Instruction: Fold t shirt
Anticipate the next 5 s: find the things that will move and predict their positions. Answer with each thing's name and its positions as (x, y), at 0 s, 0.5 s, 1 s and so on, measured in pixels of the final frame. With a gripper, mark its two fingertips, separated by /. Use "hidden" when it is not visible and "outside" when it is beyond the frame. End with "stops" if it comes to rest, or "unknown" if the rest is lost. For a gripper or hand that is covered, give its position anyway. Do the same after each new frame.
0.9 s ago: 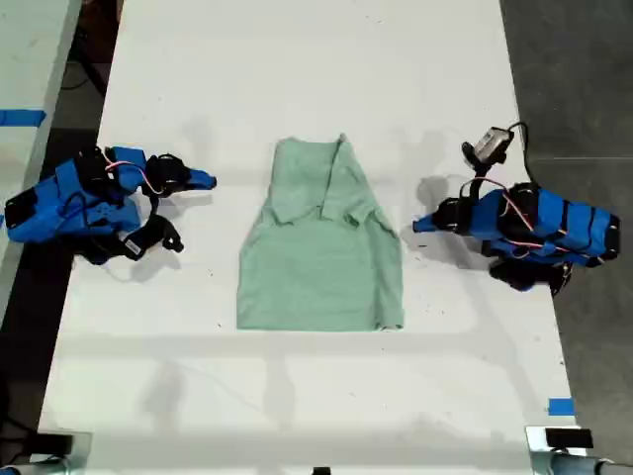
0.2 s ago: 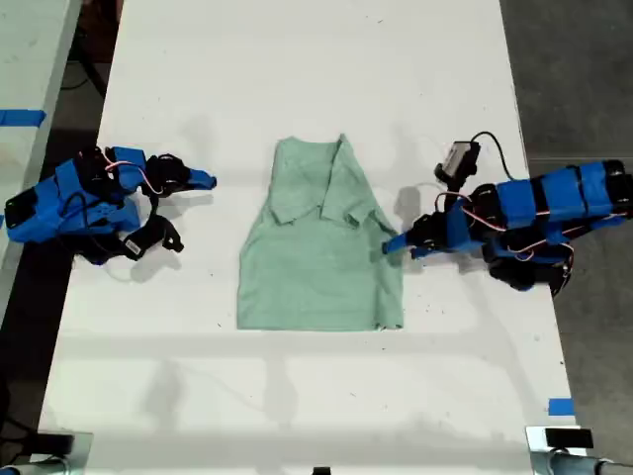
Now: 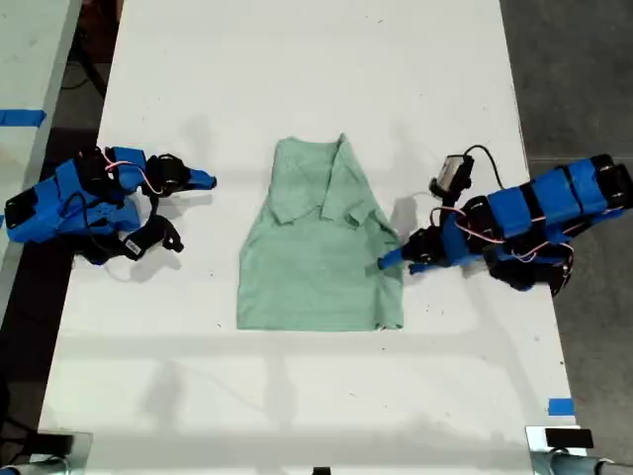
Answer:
robot's right gripper: (410, 269)/(388, 263) (409, 295)/(386, 288) (406, 290)/(402, 289) (421, 281)/(419, 280) (398, 273)/(396, 273) (359, 279)/(358, 280) (353, 287)/(330, 294) (353, 281)/(326, 288) (410, 257)/(382, 257) (432, 258)/(430, 258) (421, 239)/(420, 239)

